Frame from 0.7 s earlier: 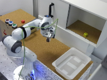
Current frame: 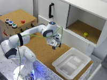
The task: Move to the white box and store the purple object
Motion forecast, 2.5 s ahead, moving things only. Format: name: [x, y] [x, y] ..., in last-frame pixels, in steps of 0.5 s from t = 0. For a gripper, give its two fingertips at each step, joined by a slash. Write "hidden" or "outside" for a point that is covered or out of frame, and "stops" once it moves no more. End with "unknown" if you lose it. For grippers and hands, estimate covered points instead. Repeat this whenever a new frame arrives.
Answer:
small purple object: [54, 48] [61, 56] [66, 59] [71, 63] [73, 64] [73, 65]
gripper: [56, 45]/[53, 44] [62, 53]/[60, 52] [69, 59]/[67, 58] [72, 60]/[70, 59] [75, 62]/[73, 60] [76, 62]/[70, 58]

